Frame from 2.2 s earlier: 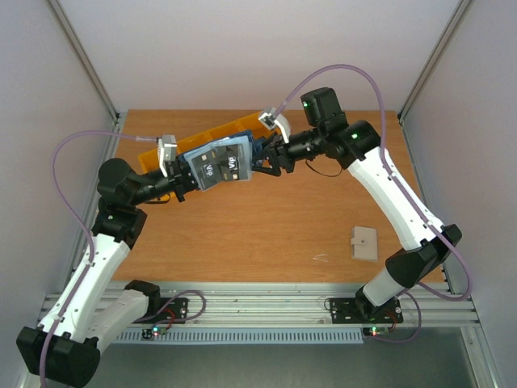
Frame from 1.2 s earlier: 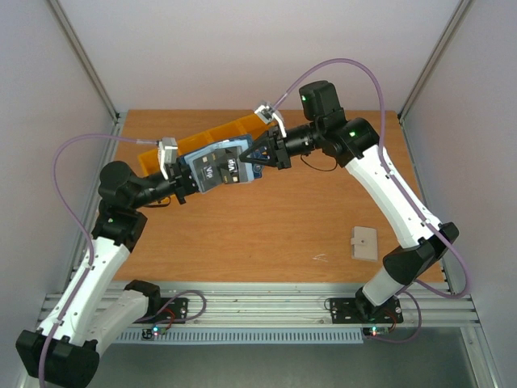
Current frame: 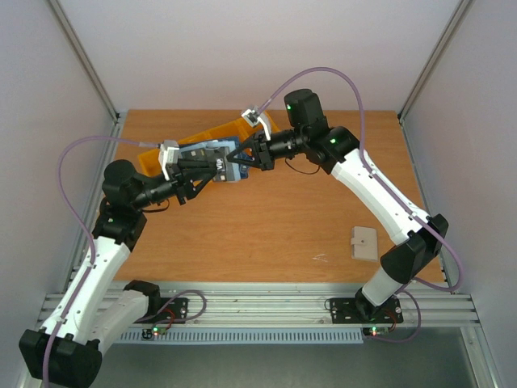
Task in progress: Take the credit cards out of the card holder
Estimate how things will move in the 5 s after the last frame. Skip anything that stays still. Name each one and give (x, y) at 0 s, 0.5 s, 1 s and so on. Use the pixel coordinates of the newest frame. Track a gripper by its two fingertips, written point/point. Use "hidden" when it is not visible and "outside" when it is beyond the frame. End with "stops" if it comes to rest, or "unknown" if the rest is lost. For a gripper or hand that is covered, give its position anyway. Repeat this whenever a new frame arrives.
blue card holder: (210, 159) (208, 159) (234, 147) (261, 136) (267, 135) (269, 131) (266, 135) (250, 159) (241, 176) (241, 176) (231, 167)
black VIP card: (217, 164) (214, 165) (207, 154) (200, 145) (197, 153) (197, 162) stops
black VIP card: (195, 164) (193, 165) (220, 149) (248, 135) (255, 136) (258, 133) (254, 136) (235, 163) (226, 183) (227, 183) (218, 177)
robot's left gripper: (211, 164)/(215, 170) (216, 167)/(216, 167) (209, 163)/(209, 163) (200, 141)/(200, 141) (199, 151)/(199, 151) (194, 152)/(199, 148) (183, 144)/(196, 136) (213, 145)/(222, 159) (213, 173)/(214, 204) (223, 183)/(224, 192) (218, 178)/(219, 178)
robot's right gripper: (228, 159)/(228, 158) (225, 159)/(225, 158) (245, 152)/(245, 151) (273, 136)/(273, 136) (280, 133)/(280, 133) (279, 128)/(279, 128) (282, 128)/(282, 128) (263, 163)/(263, 162) (260, 174)/(260, 173) (261, 176)/(261, 176) (272, 160)/(276, 148)

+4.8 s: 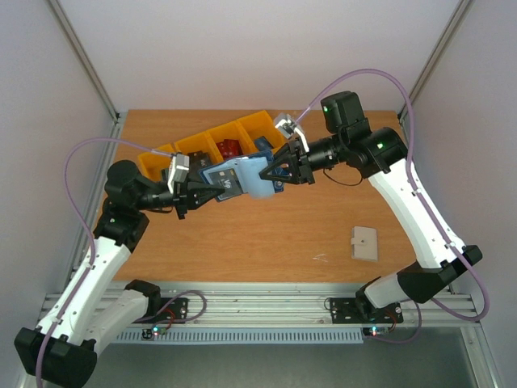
blue card holder: (241, 175) (215, 152) (223, 153) (224, 154) (224, 154) (228, 161) (233, 165) (233, 166) (263, 183) (266, 212) (263, 216)
black VIP card: (226, 183) (205, 165) (215, 171) (218, 172) (218, 172) (223, 168) (229, 168) (256, 154) (276, 151) (283, 160) (276, 144)
robot's left gripper: (223, 187)/(223, 188) (202, 172)/(203, 172) (215, 175)/(215, 176) (217, 178)/(217, 178) (217, 177)/(217, 178) (217, 176)/(218, 178) (218, 177)/(218, 177) (217, 175)/(217, 175) (248, 178)/(249, 178) (253, 212)/(255, 211) (227, 207)/(242, 199)
robot's right gripper: (261, 177)/(260, 170) (263, 153)/(268, 144) (229, 170)/(229, 162) (228, 169)/(228, 169) (228, 169)/(227, 169) (232, 167)/(232, 167) (239, 165)/(239, 165) (268, 153)/(268, 153) (284, 148)/(284, 148) (290, 160)/(290, 160) (284, 156)/(284, 156)

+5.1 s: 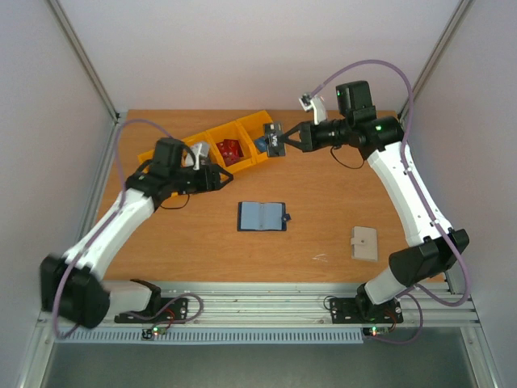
black VIP card: (274, 140) (263, 145) (244, 166) (228, 171) (203, 166) (183, 154) (194, 151) (196, 149) (197, 154) (199, 164) (199, 164)
robot's left gripper: (217, 180)/(233, 178) (219, 159)/(231, 182) (229, 158)/(234, 164) (232, 166)/(232, 166) (190, 162)/(190, 162) (183, 143)/(183, 143) (193, 142)/(193, 142) (195, 137)/(195, 140) (195, 132)/(195, 142) (195, 131)/(195, 142) (194, 106)/(199, 120)
robot's right gripper: (282, 139)/(282, 139) (269, 145)/(269, 145) (254, 162)/(254, 162) (243, 170)/(243, 170) (269, 147)/(275, 142) (283, 141)/(290, 136) (284, 130)/(291, 127) (286, 130)/(293, 127) (286, 130)/(292, 128) (286, 130)/(293, 126) (314, 133)/(329, 126)

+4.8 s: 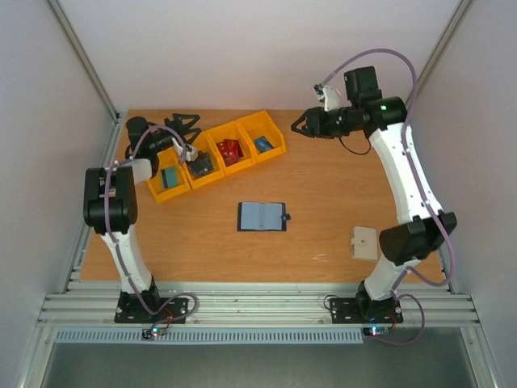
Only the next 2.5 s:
robot's left gripper: (199, 116)/(200, 128) (177, 87)/(198, 118) (138, 161)/(170, 160) (150, 188)/(179, 189) (148, 181)/(176, 179) (148, 180)/(176, 178)
robot's right gripper: (293, 130)/(302, 126) (336, 146)/(366, 137) (353, 175)/(386, 169) (343, 197)/(371, 192) (337, 177)/(365, 170) (339, 181)/(366, 173)

